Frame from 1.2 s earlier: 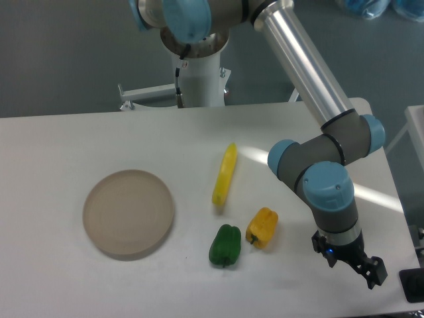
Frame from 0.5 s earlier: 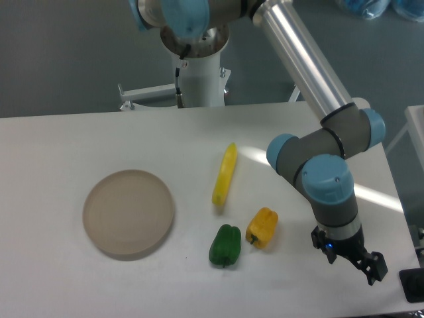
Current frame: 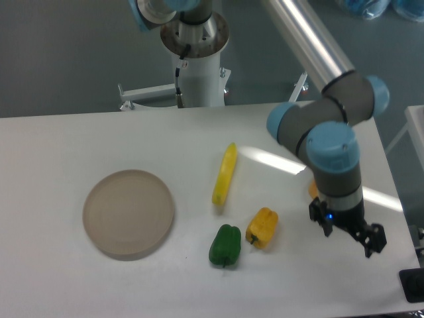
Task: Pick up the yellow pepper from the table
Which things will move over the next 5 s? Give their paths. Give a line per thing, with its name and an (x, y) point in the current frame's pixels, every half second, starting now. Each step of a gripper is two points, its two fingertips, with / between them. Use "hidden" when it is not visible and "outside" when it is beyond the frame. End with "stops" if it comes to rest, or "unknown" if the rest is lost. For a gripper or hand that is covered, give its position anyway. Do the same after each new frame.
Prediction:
yellow bell pepper: (262, 228) (262, 228) (262, 228) (262, 228) (262, 228) (262, 228) (263, 229) (272, 227) (286, 220) (307, 209) (322, 202)
gripper: (368, 255)/(330, 235) (348, 212)/(311, 194) (307, 220)/(270, 206) (293, 226)/(257, 213) (286, 226)/(252, 211) (283, 227)/(249, 213) (280, 231)/(255, 220) (278, 229)/(261, 221) (294, 223)/(275, 214) (324, 205)/(304, 197) (340, 200)/(320, 191)

